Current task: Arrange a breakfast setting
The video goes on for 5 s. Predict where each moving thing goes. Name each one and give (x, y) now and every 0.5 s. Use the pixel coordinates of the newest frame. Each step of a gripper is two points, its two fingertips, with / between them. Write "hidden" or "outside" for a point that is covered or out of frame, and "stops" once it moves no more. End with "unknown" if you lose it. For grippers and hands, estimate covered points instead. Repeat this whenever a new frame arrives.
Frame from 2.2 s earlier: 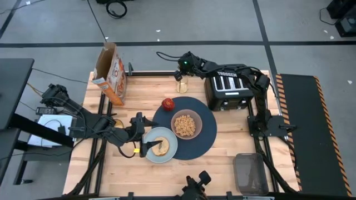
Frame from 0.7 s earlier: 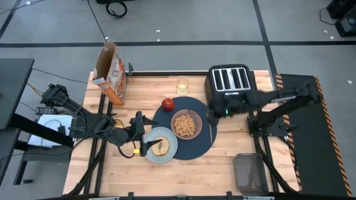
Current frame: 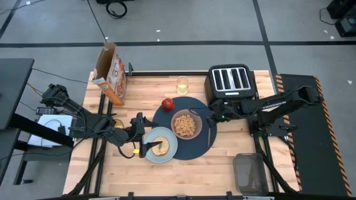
amber drinking glass: (116, 127) (116, 127) (116, 127) (116, 127) (116, 127) (116, 127) (116, 127) (116, 127) hidden (119, 125) (140, 127)
left gripper: (159, 124)/(162, 142) (160, 124)/(163, 142) (160, 124)/(163, 142) (159, 127)/(162, 145) (159, 130)/(161, 147) (156, 129)/(159, 146) (146, 126)/(149, 142) (119, 121)/(121, 137) (116, 122)/(116, 139) (121, 121)/(116, 137) (141, 120)/(134, 136)
right gripper: (209, 128)/(210, 128) (209, 129)/(210, 129) (212, 126)/(214, 126) (211, 126)/(214, 126) (211, 127)/(214, 126) (210, 126)/(213, 123) (208, 126)/(212, 121) (206, 126)/(210, 119) (205, 126)/(209, 118) (199, 128)/(197, 116) (180, 133)/(176, 121)

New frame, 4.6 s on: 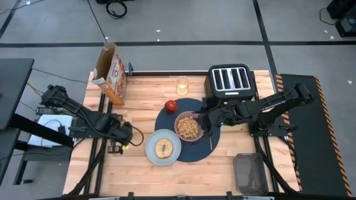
amber drinking glass: (119, 125) (143, 127) (145, 125) (145, 122) (148, 121) (149, 120) (149, 118) (149, 116) (147, 111) (146, 106) (149, 104)
left gripper: (122, 121)/(117, 136) (145, 120)/(137, 136) (145, 119)/(138, 134) (145, 116)/(138, 131) (147, 115)/(140, 131) (148, 114)/(141, 130) (148, 112)/(142, 129) (145, 111)/(141, 128) (140, 107)/(139, 121) (135, 104)/(138, 114) (141, 111)/(141, 124)
right gripper: (197, 129)/(195, 116) (176, 134)/(171, 122) (158, 132)/(155, 120) (151, 131)/(149, 118) (150, 129)/(149, 117) (149, 129)/(148, 116) (149, 129)/(148, 116) (148, 128)/(147, 115) (144, 124)/(145, 112) (140, 120)/(142, 108) (145, 116)/(149, 104)

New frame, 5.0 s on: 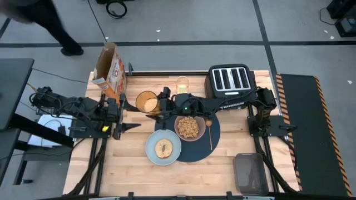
amber drinking glass: (149, 104) (151, 105) (152, 114) (154, 112) (172, 111) (193, 109) (207, 107) (210, 106) (210, 105) (207, 106) (200, 111)
left gripper: (141, 111)/(141, 124) (144, 106)/(143, 123) (150, 116)/(149, 126) (147, 113)/(146, 124) (142, 117)/(140, 129) (138, 123)/(136, 134) (143, 124)/(142, 135) (153, 122)/(152, 134) (164, 120)/(163, 132) (174, 118)/(174, 132) (181, 118)/(183, 132)
right gripper: (145, 116)/(149, 104) (148, 117)/(151, 106) (152, 129)/(151, 116) (152, 126)/(154, 114) (169, 124)/(173, 112) (188, 122)/(195, 111) (200, 120)/(210, 111) (201, 118)/(211, 109) (198, 117)/(208, 107) (195, 118)/(203, 108) (190, 125)/(195, 112)

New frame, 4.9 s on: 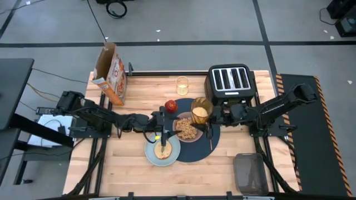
amber drinking glass: (201, 110) (191, 115) (188, 114) (189, 114) (189, 112) (190, 110) (190, 110) (190, 112) (194, 112) stops
left gripper: (180, 118)/(182, 132) (187, 119)/(189, 132) (189, 116)/(192, 130) (190, 115)/(190, 129) (190, 114)/(190, 128) (194, 115)/(193, 130) (195, 115)/(194, 130) (196, 114)/(194, 128) (195, 112)/(195, 126) stops
right gripper: (190, 124)/(196, 112) (185, 127)/(187, 114) (184, 126)/(184, 112) (184, 126)/(184, 112) (184, 124)/(184, 110) (184, 123)/(184, 109) (185, 123)/(185, 108) (187, 125)/(187, 107) (195, 123)/(196, 104) (199, 121)/(198, 102) (202, 119)/(200, 101)

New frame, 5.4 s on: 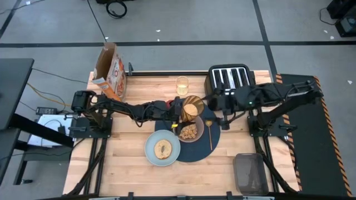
amber drinking glass: (192, 108) (191, 107) (191, 107) (192, 106) hidden (202, 101) stops
left gripper: (195, 109)/(196, 123) (194, 108)/(195, 121) (193, 107)/(194, 119) (186, 106)/(188, 119) (167, 112)/(169, 124) (151, 117)/(155, 132) (149, 118)/(153, 133) (147, 119)/(151, 134) (147, 121)/(150, 136) (155, 115)/(157, 132) (146, 98)/(148, 111)
right gripper: (205, 118)/(201, 99) (196, 119)/(191, 107) (196, 117)/(191, 105) (198, 115)/(194, 102) (206, 111)/(202, 98) (204, 111)/(201, 98) (203, 111)/(201, 99) (202, 112)/(200, 99) (202, 113)/(201, 98) (204, 110)/(197, 91) (216, 108)/(212, 94)

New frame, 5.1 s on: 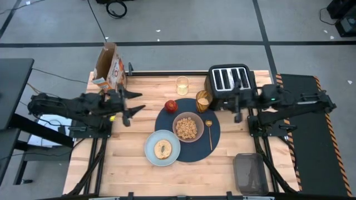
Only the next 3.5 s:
left gripper: (143, 94)/(146, 106) (136, 101)/(138, 109) (136, 109)/(137, 114) (138, 118)/(138, 119) (138, 116)/(138, 117) (138, 112)/(138, 114) stops
right gripper: (219, 108)/(216, 95) (225, 108)/(224, 101) (224, 111)/(224, 107) (221, 114)/(222, 113) stops

